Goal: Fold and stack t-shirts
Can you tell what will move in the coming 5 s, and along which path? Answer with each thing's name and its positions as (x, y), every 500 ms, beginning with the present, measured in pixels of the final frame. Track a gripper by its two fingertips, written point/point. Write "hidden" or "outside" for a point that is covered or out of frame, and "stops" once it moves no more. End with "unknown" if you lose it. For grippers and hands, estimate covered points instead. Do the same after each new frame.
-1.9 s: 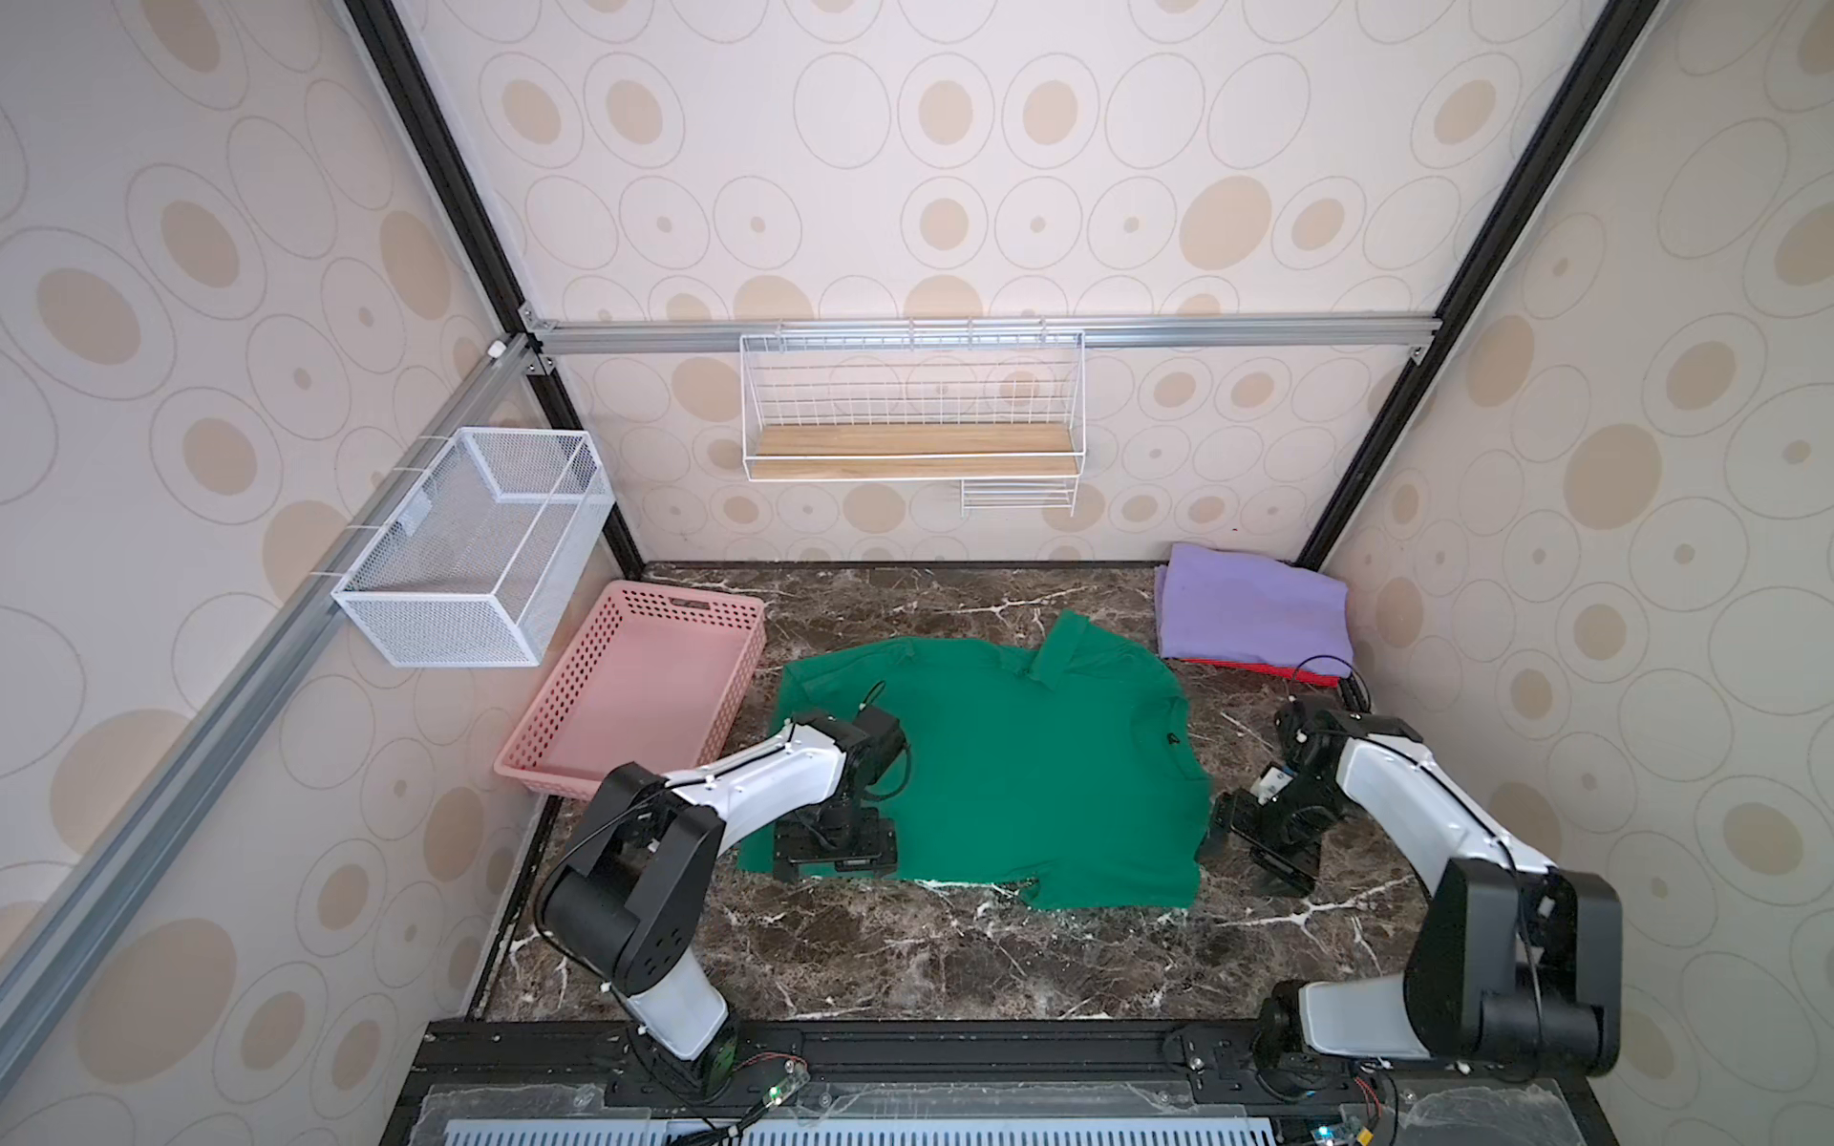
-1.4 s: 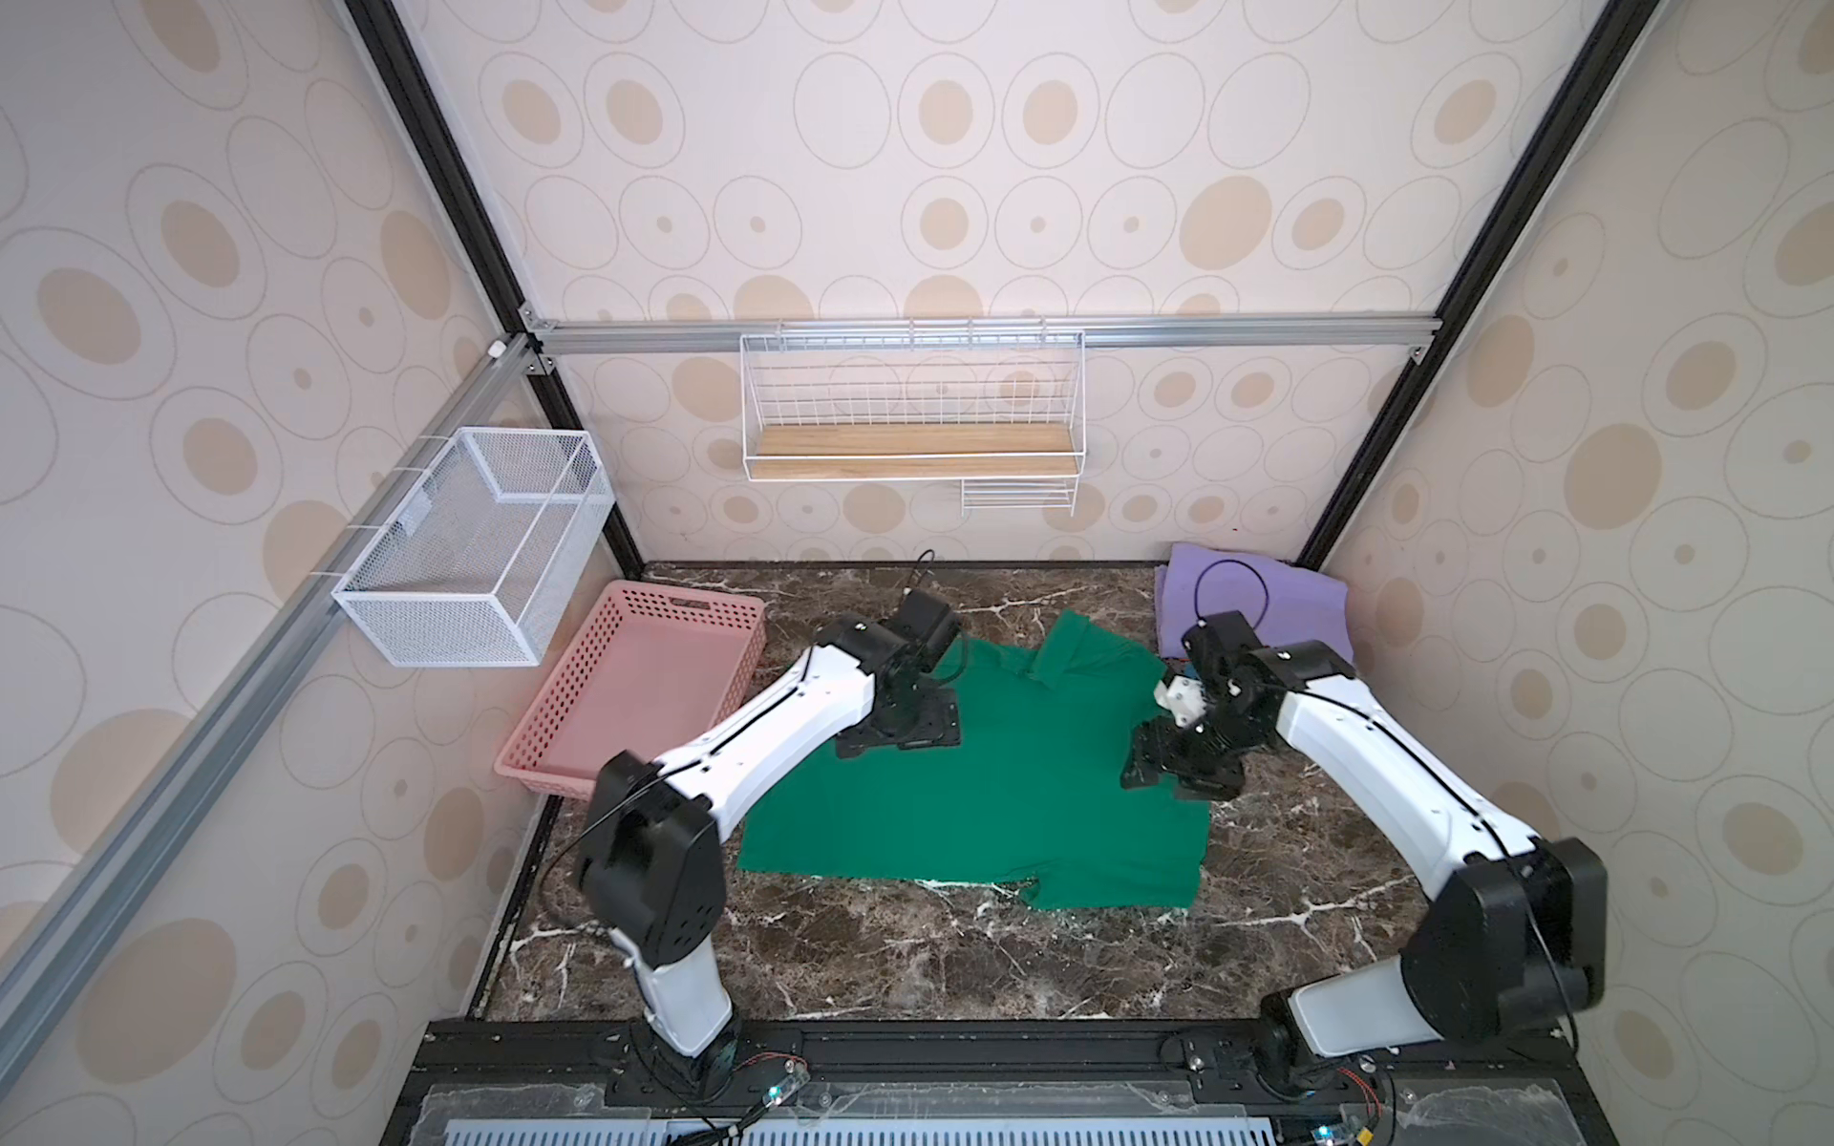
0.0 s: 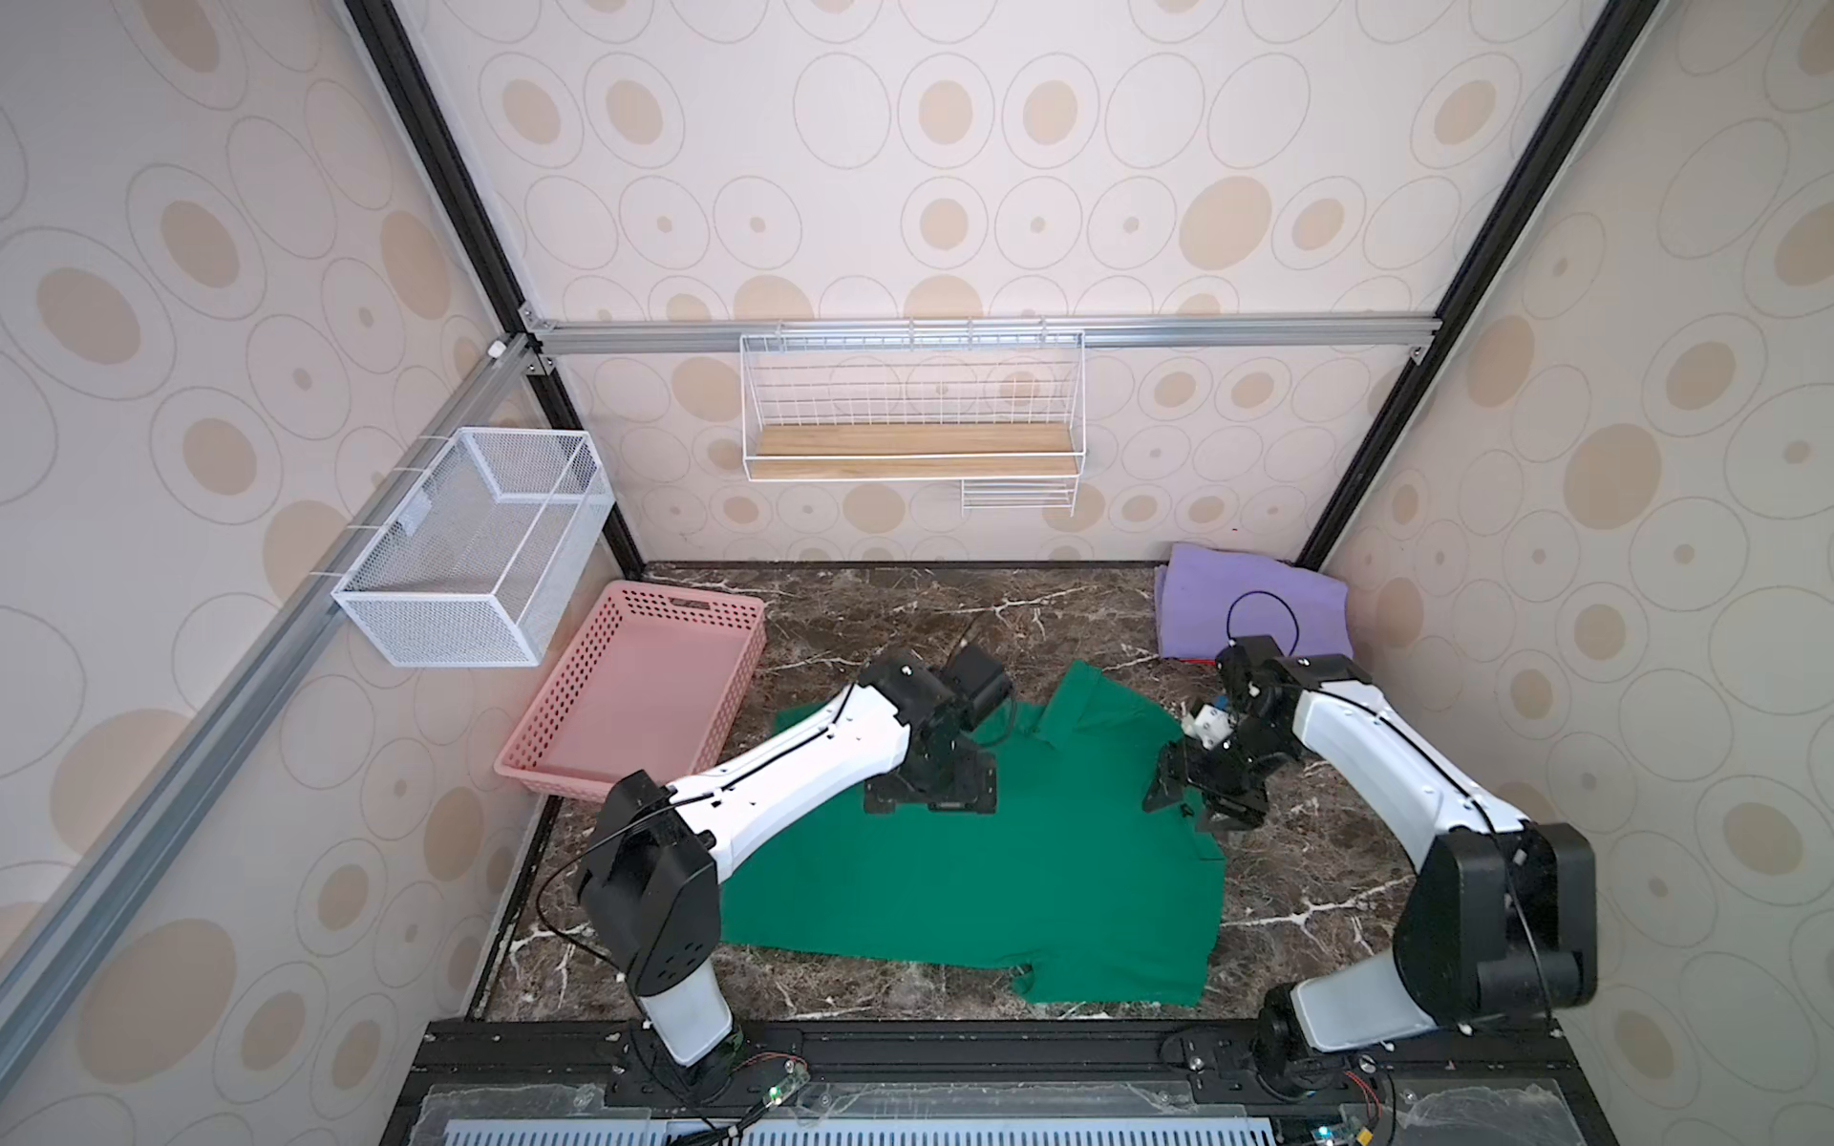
robot's left gripper: (896, 799)/(975, 799) (830, 749)/(898, 742) (806, 779)/(874, 772) (831, 757)/(895, 748) (830, 763)/(895, 754) (808, 843)/(879, 838) (803, 841)/(875, 837) (738, 810)/(810, 805) (751, 790)/(822, 773) (788, 771)/(859, 755) (784, 792)/(854, 777)
robot's right gripper: (1146, 804)/(1195, 826) (1053, 693)/(1092, 715) (1032, 785)/(1076, 800) (1052, 839)/(1098, 851) (1050, 836)/(1095, 847) (1059, 874)/(1106, 883) (1142, 899)/(1192, 929) (1157, 892)/(1206, 927) (1130, 816)/(1177, 842) (1037, 730)/(1079, 751) (1025, 741)/(1059, 759)

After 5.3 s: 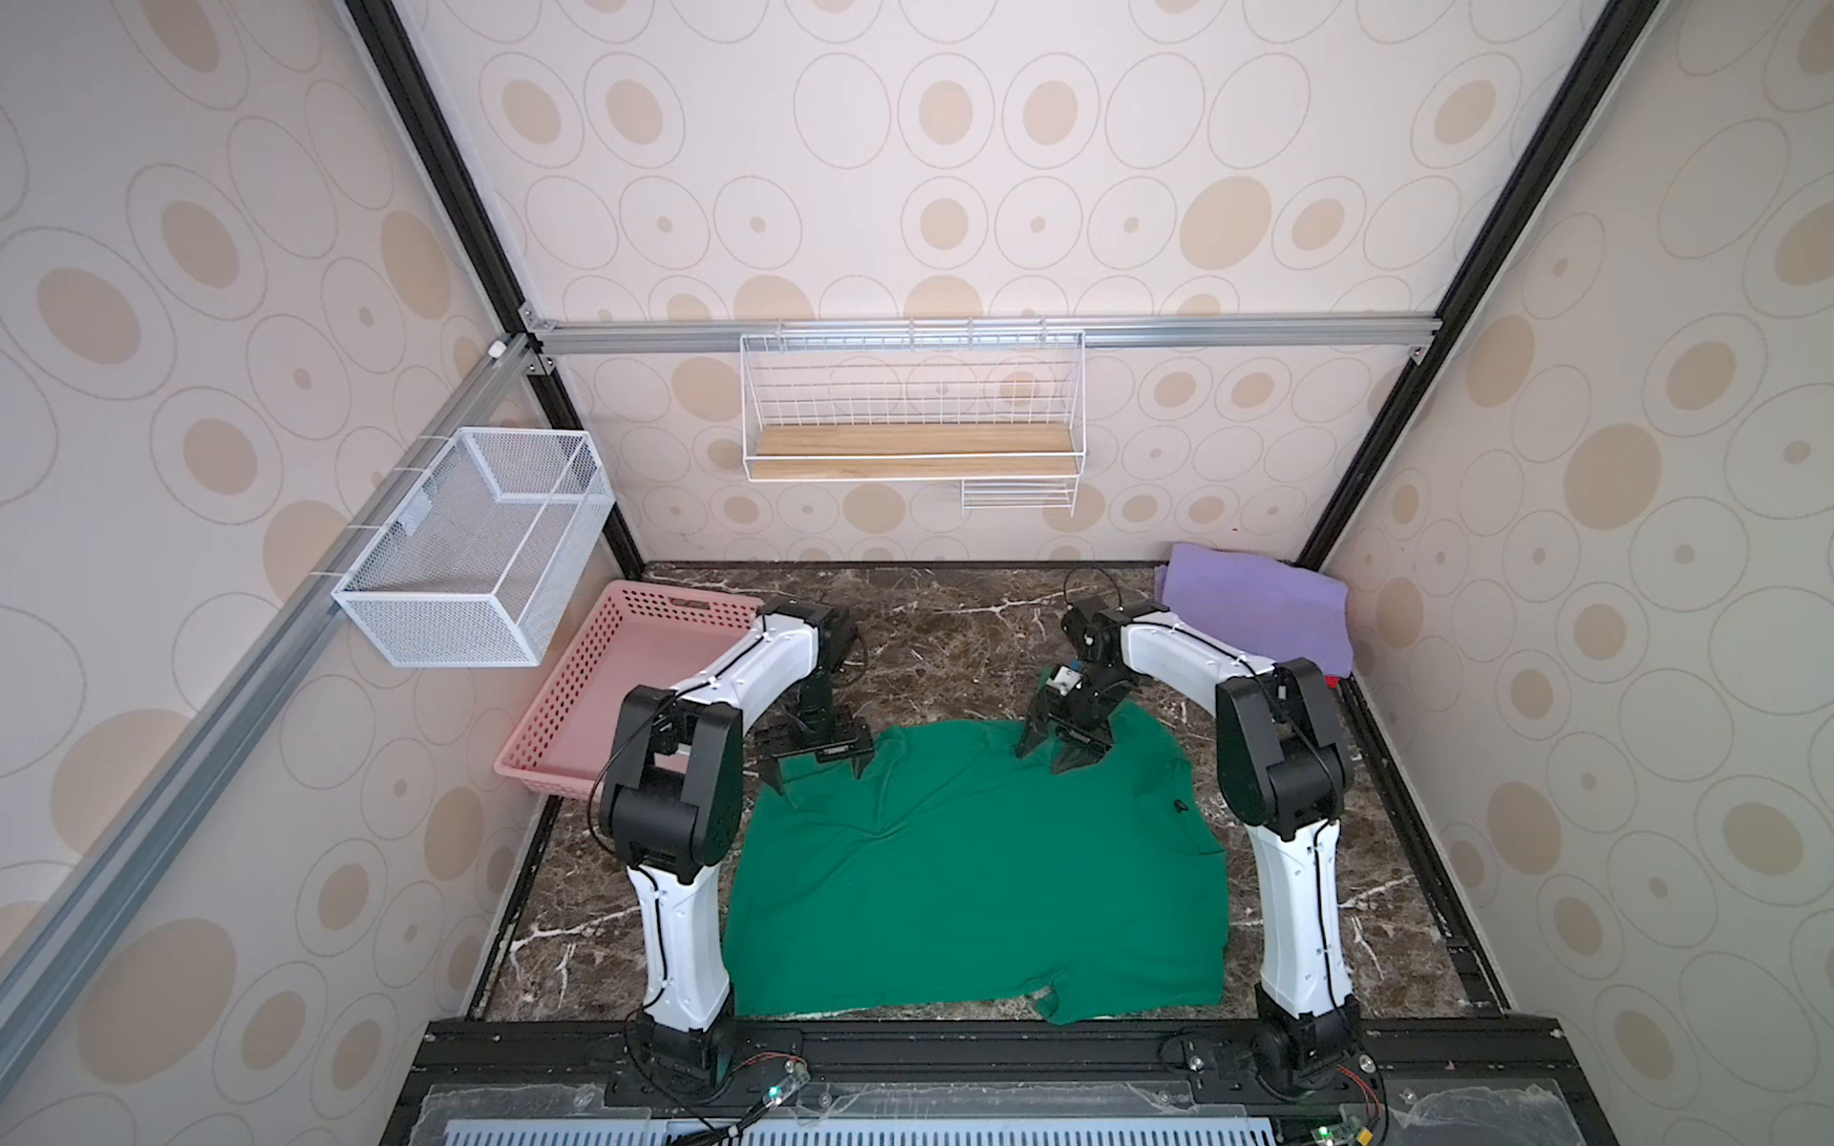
green t-shirt: (986, 865) (986, 865) (985, 864) (983, 859) (986, 856) (986, 854) (980, 843) (974, 830) (971, 820) (985, 823) (998, 826)
robot's left gripper: (784, 791)/(854, 776) (784, 792)/(854, 777) (784, 793)/(855, 779) (786, 793)/(856, 779) (784, 796)/(855, 783) (792, 795)/(862, 781) (824, 812)/(890, 794) (800, 741)/(864, 731) (766, 686)/(821, 660) (749, 664)/(804, 632) (857, 820)/(926, 808)
robot's right gripper: (1018, 754)/(1051, 771) (1018, 757)/(1046, 771) (1028, 757)/(1030, 758) (1011, 675)/(1014, 677) (1025, 675)/(1045, 686) (1065, 786)/(1088, 797) (1062, 852)/(1084, 863) (1053, 858)/(1073, 870) (1047, 857)/(1067, 869) (1045, 857)/(1064, 869) (1063, 856)/(1084, 867)

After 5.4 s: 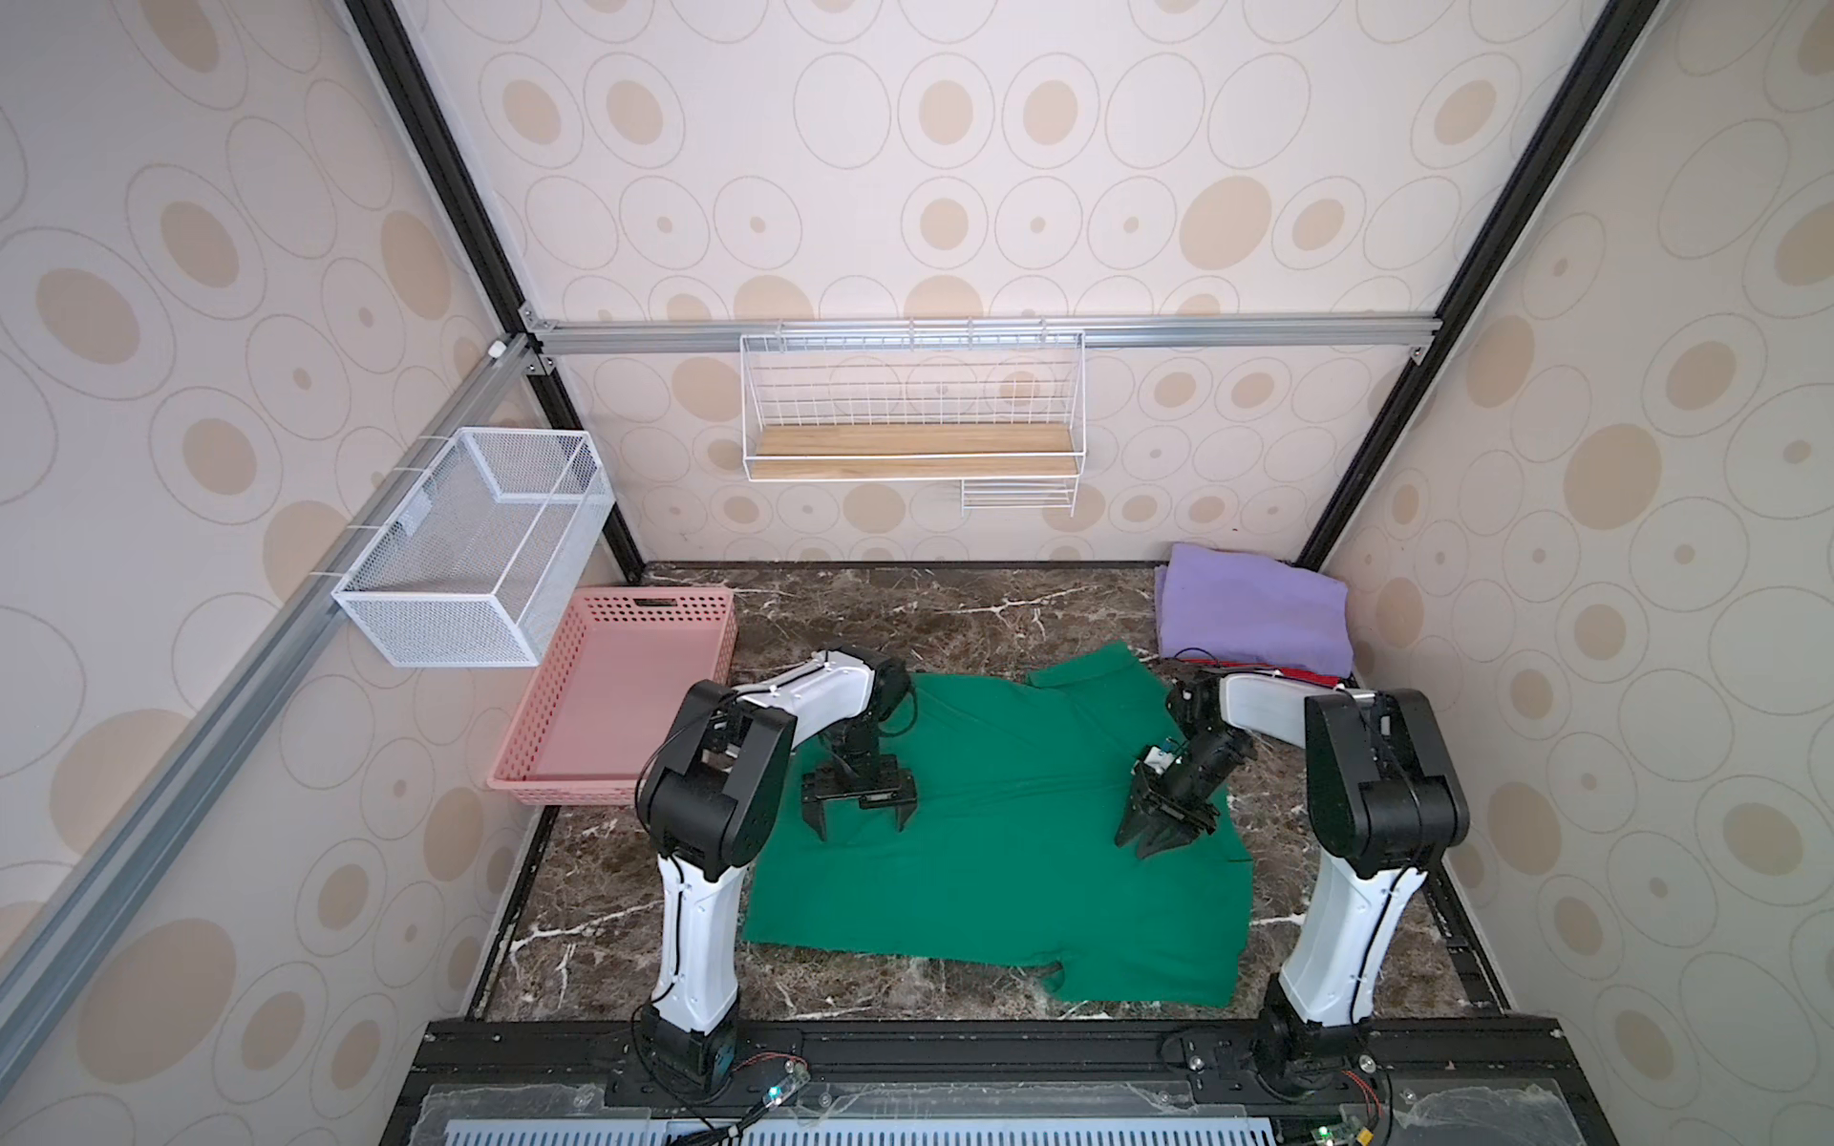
robot's left gripper: (825, 838)/(896, 829) (845, 758)/(917, 741) (854, 697)/(915, 676) (854, 688)/(911, 664) (863, 678)/(916, 651) (836, 650)/(886, 621) (864, 706)/(927, 685) (841, 827)/(911, 810) (832, 853)/(903, 839) (803, 874)/(879, 860) (866, 753)/(935, 733)
robot's right gripper: (1121, 845)/(1142, 857) (1154, 829)/(1179, 836) (1025, 811)/(1048, 811) (992, 827)/(1014, 827) (995, 850)/(1017, 850) (1000, 877)/(1022, 878) (1001, 861)/(1025, 860) (1047, 771)/(1071, 774) (1060, 757)/(1083, 760) (1079, 754)/(1102, 758) (1148, 760)/(1172, 768)

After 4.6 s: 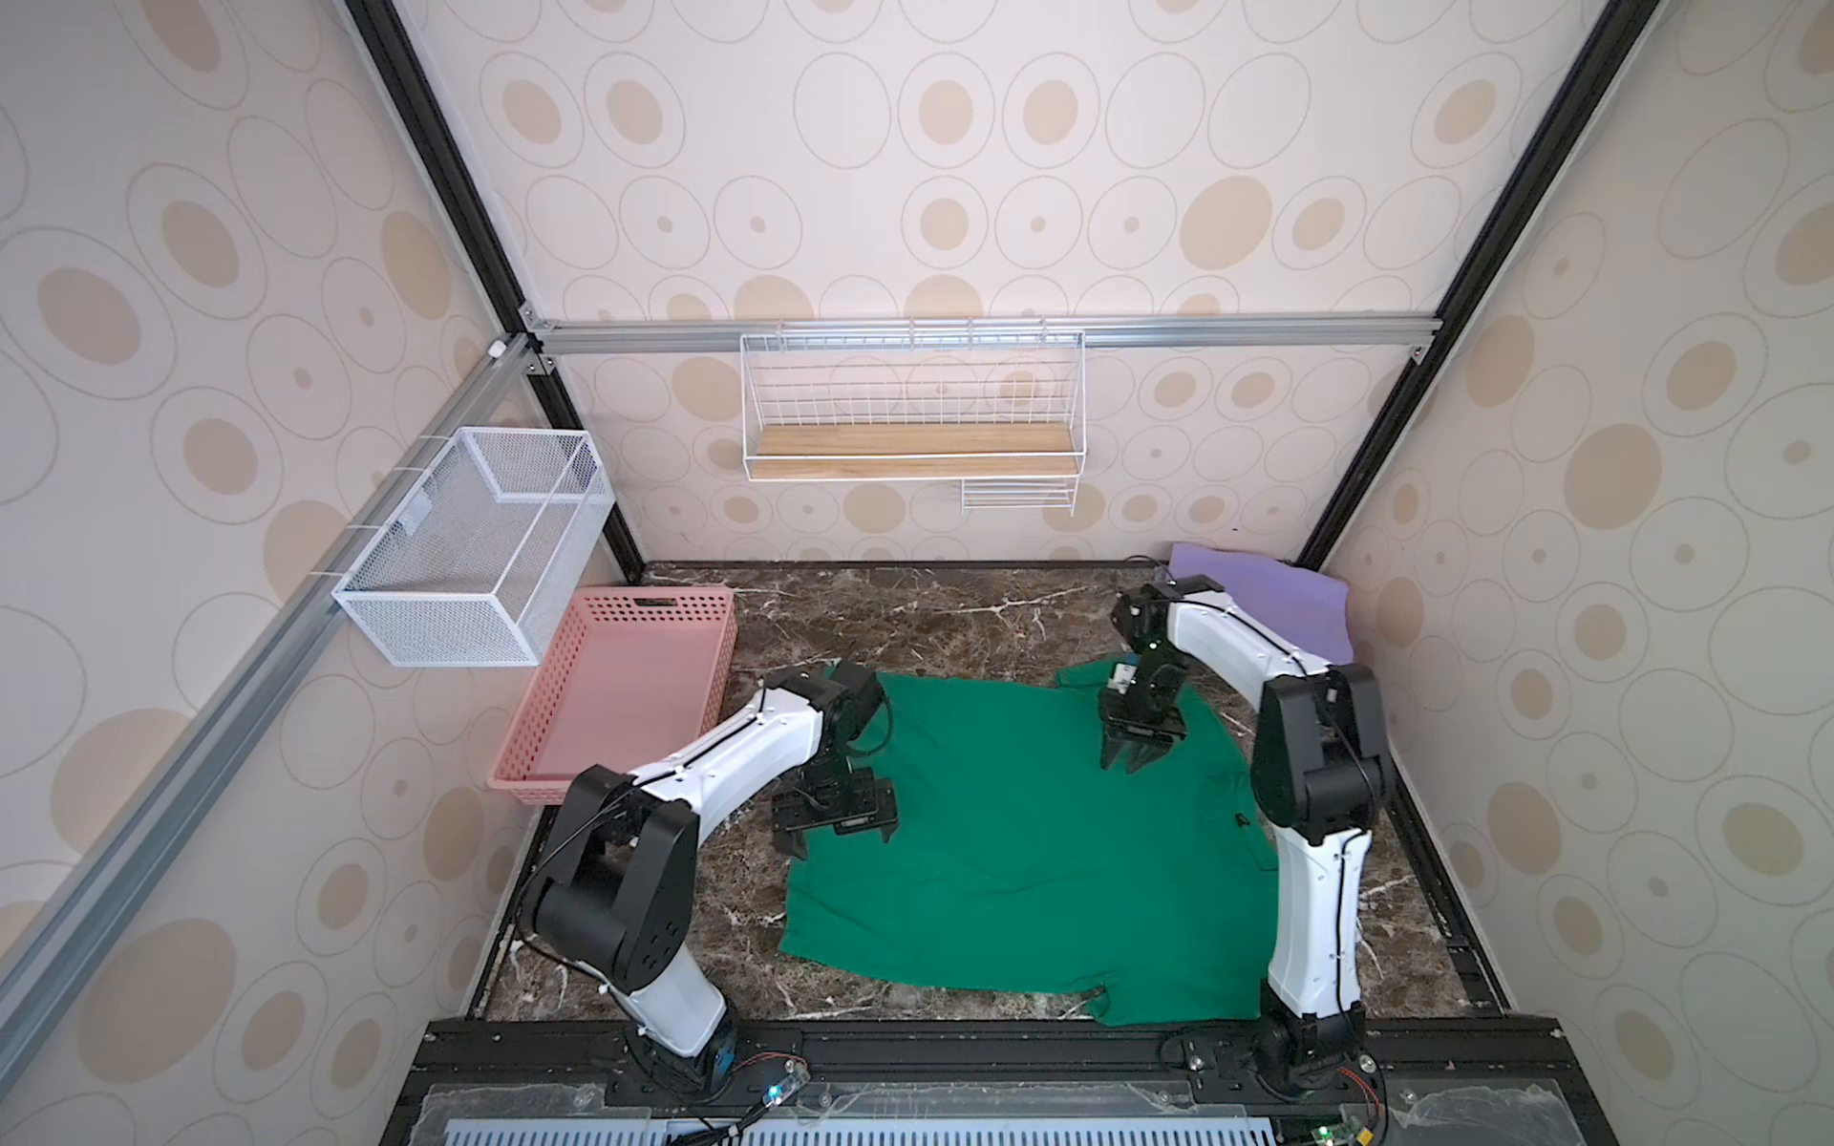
green t-shirt: (1040, 842) (1040, 842) (1040, 842) (1024, 816) (996, 796) stops
robot's left gripper: (808, 855)/(884, 839) (878, 742)/(945, 724) (870, 737)/(932, 717) (845, 709)/(900, 680) (813, 695)/(862, 659) (835, 709)/(901, 679) (795, 866)/(870, 846) (796, 863)/(872, 844) (793, 867)/(869, 850) (784, 871)/(861, 857) (797, 920)/(869, 882)
robot's right gripper: (1108, 766)/(1132, 772) (1139, 750)/(1162, 758) (1129, 727)/(1152, 733) (1107, 691)/(1128, 699) (1117, 626)/(1134, 640) (1201, 720)/(1227, 737) (1201, 893)/(1227, 913) (1212, 913)/(1238, 932) (1205, 917)/(1225, 933) (1203, 920)/(1204, 921) (1203, 899)/(1204, 900)

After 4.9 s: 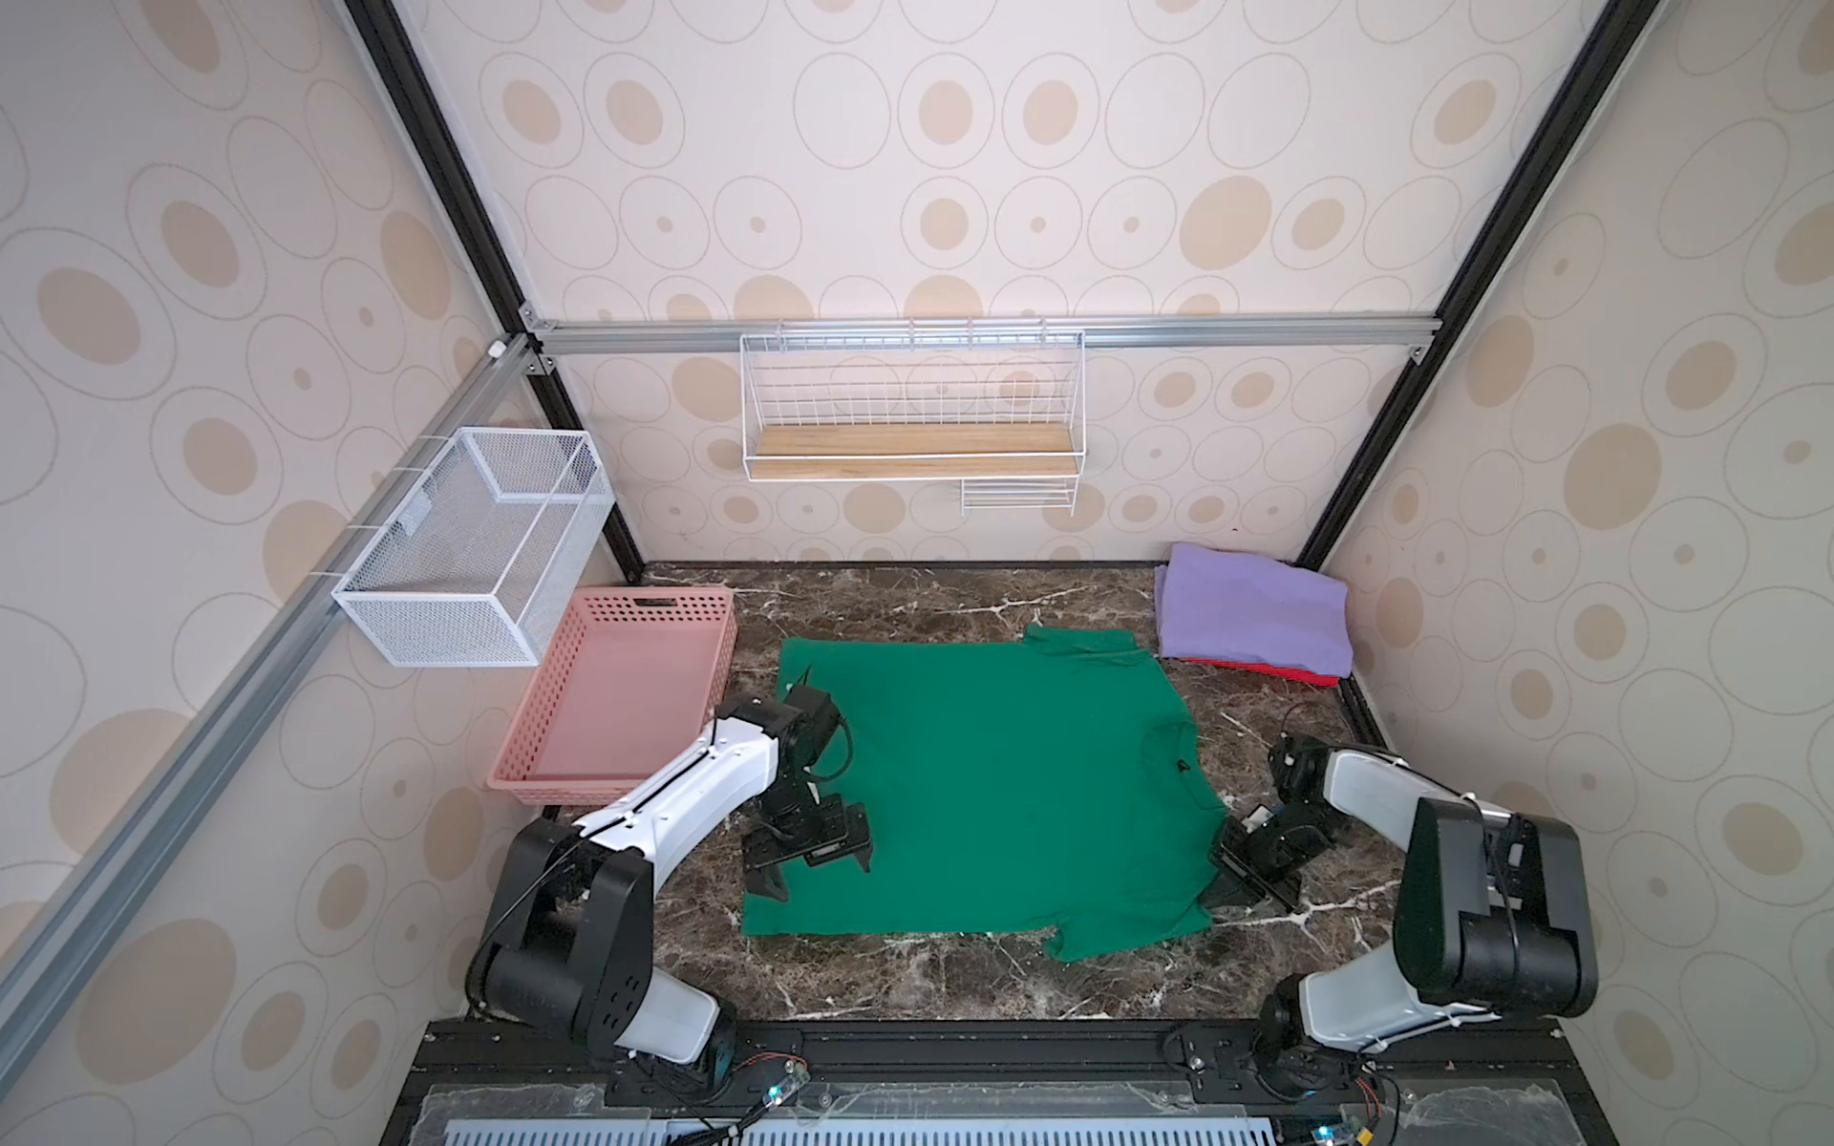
green t-shirt: (989, 794) (989, 794) (987, 794) (986, 794) (986, 792) (989, 784) (991, 778) (991, 765) (991, 756) stops
robot's left gripper: (790, 897)/(865, 869) (796, 964)/(848, 895) (801, 956)/(823, 895) (800, 934)/(812, 910) (806, 922)/(807, 921) (802, 881)/(803, 880) (798, 851)/(799, 851) (803, 825)/(804, 824) (813, 803)/(814, 802) (820, 783)/(821, 782) (825, 777)/(827, 776)
robot's right gripper: (1204, 903)/(1205, 904) (1202, 882)/(1203, 883) (1188, 882)/(1189, 883) (1184, 876)/(1186, 877) (1185, 873)/(1186, 875) (1190, 869)/(1191, 870) (1195, 853)/(1196, 854) (1200, 817)/(1201, 818) (1200, 798)/(1202, 800) (1198, 786)/(1199, 787) (1196, 769)/(1197, 769)

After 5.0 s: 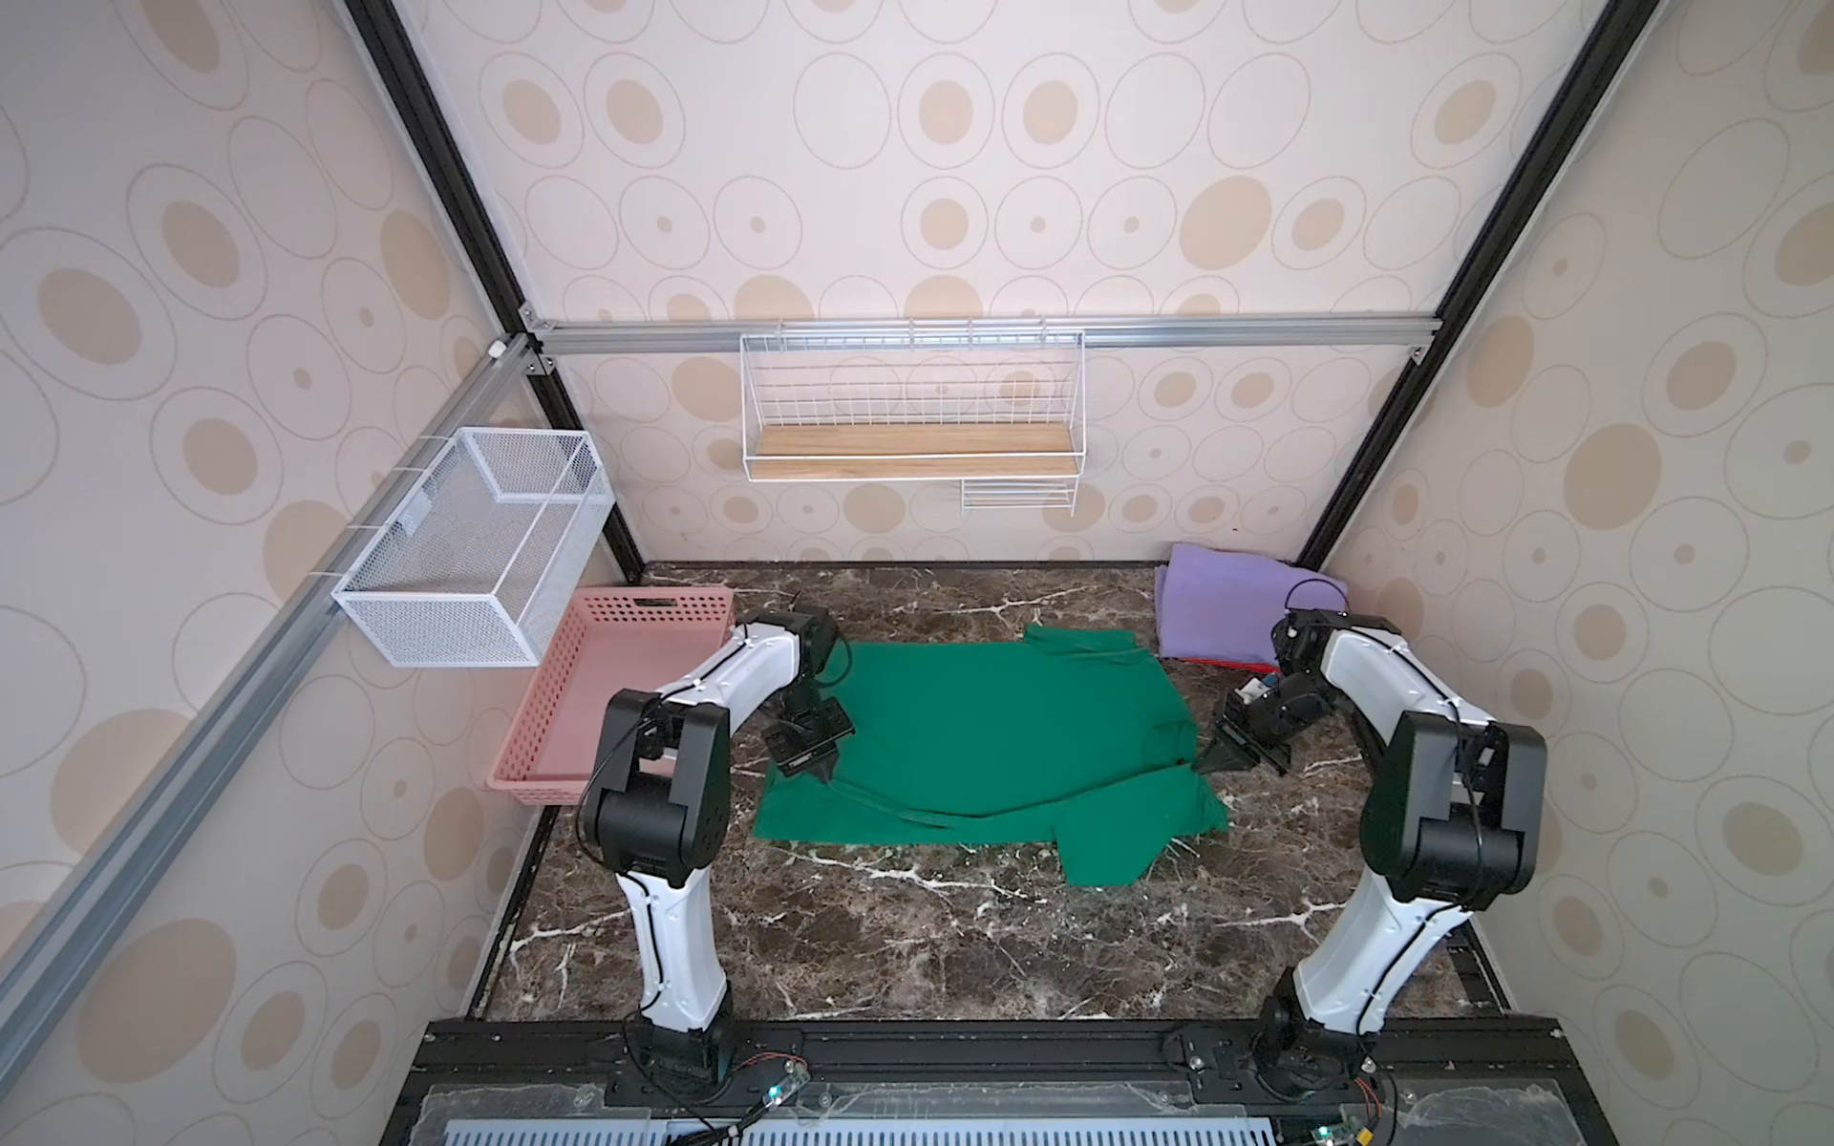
robot's left gripper: (825, 777)/(827, 776) (822, 772)/(823, 772) (820, 766)/(821, 765) (813, 774)/(825, 769) (790, 771)/(814, 760) (778, 798)/(804, 786) (809, 800)/(834, 789) (801, 806)/(825, 795) stops
robot's right gripper: (1196, 769)/(1197, 770) (1196, 764)/(1197, 765) (1192, 760)/(1193, 761) (1190, 752)/(1191, 753) (1184, 746)/(1190, 751) (1184, 754)/(1193, 760) (1143, 829)/(1159, 842) (1137, 821)/(1152, 834) (1140, 828)/(1149, 834) (1144, 815)/(1145, 816) (1141, 818)/(1160, 834)

